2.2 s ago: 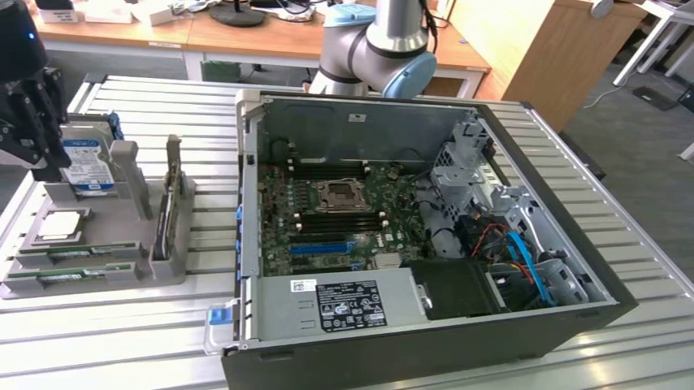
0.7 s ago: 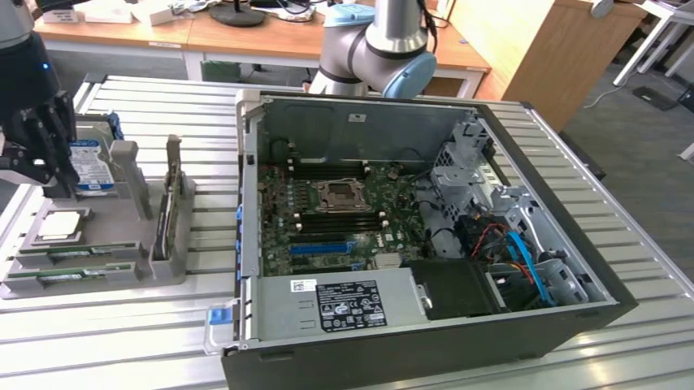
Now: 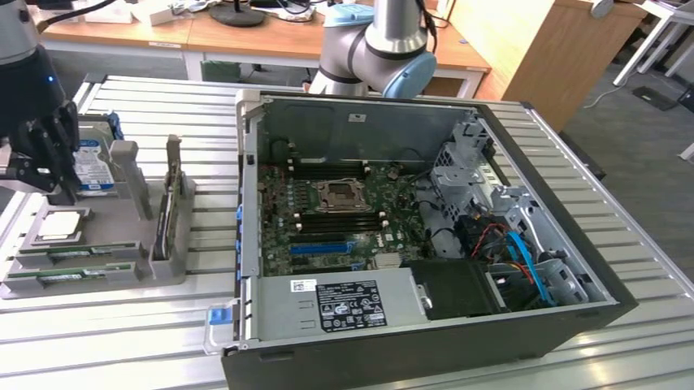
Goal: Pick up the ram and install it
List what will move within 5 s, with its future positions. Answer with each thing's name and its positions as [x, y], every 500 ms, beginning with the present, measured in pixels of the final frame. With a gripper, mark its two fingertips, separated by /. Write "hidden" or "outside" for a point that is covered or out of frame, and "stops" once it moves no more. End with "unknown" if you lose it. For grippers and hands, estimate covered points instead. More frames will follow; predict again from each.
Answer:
black two-finger gripper: [62, 204]/[46, 208] [65, 209]/[48, 213] [68, 214]/[51, 219] [70, 219]/[54, 224] [71, 223]/[56, 229] [73, 226]/[58, 231] [72, 229]/[57, 235] [69, 233]/[54, 239] [68, 238]/[53, 245] [66, 244]/[52, 251] [65, 247]/[51, 255]

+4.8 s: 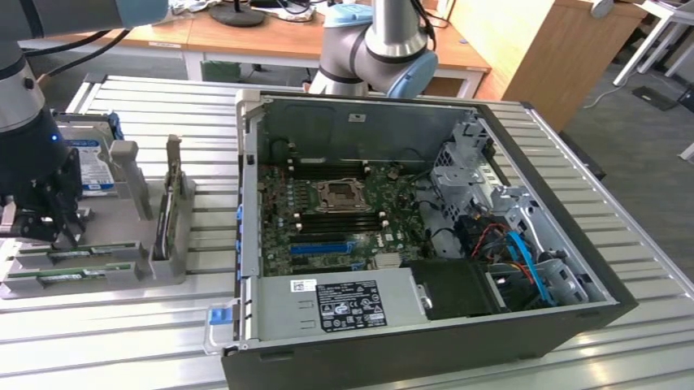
black two-finger gripper: [65, 247]/[51, 255] [66, 248]/[52, 255] [67, 250]/[53, 257] [70, 254]/[57, 261] [71, 256]/[58, 263] [72, 257]/[59, 265] [72, 258]/[60, 267] [73, 259]/[61, 268] stops

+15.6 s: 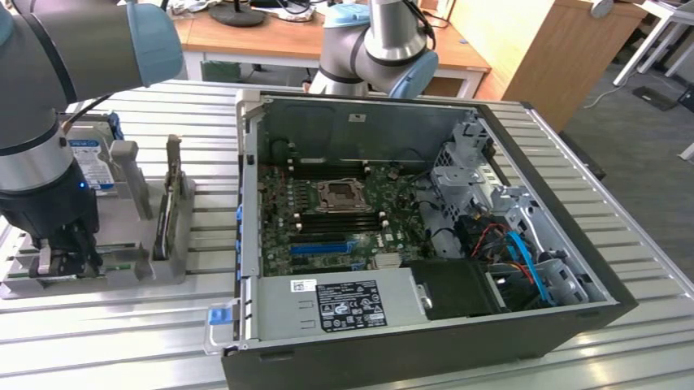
green RAM stick: [71, 273] [71, 273] [71, 273] [71, 273] [71, 273] [71, 273] [71, 273] [69, 270] [67, 267] [65, 263] [62, 258]
black two-finger gripper: [78, 273]/[76, 276] [78, 273]/[76, 276] [78, 273]/[76, 276] [78, 273]/[76, 276] [78, 273]/[76, 276] [78, 273]/[76, 276] [78, 272]/[76, 275] [76, 268]/[74, 272] [73, 265]/[71, 268] [71, 261]/[69, 264] [69, 256]/[67, 260]

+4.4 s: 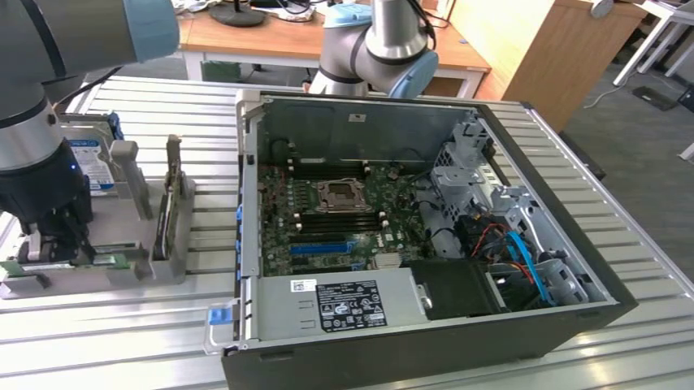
green RAM stick: [65, 264] [63, 259] [61, 255] [57, 248] [53, 241] [50, 234] [46, 225] [42, 216] [38, 207] [34, 199] [30, 190]
black two-finger gripper: [72, 262]/[69, 265] [69, 257]/[67, 261] [67, 252]/[65, 256] [64, 246]/[62, 249] [61, 239]/[59, 243] [57, 232]/[55, 235] [53, 223]/[51, 226] [49, 214]/[47, 217] [45, 205]/[43, 209] [41, 197]/[39, 200] [37, 188]/[35, 191]

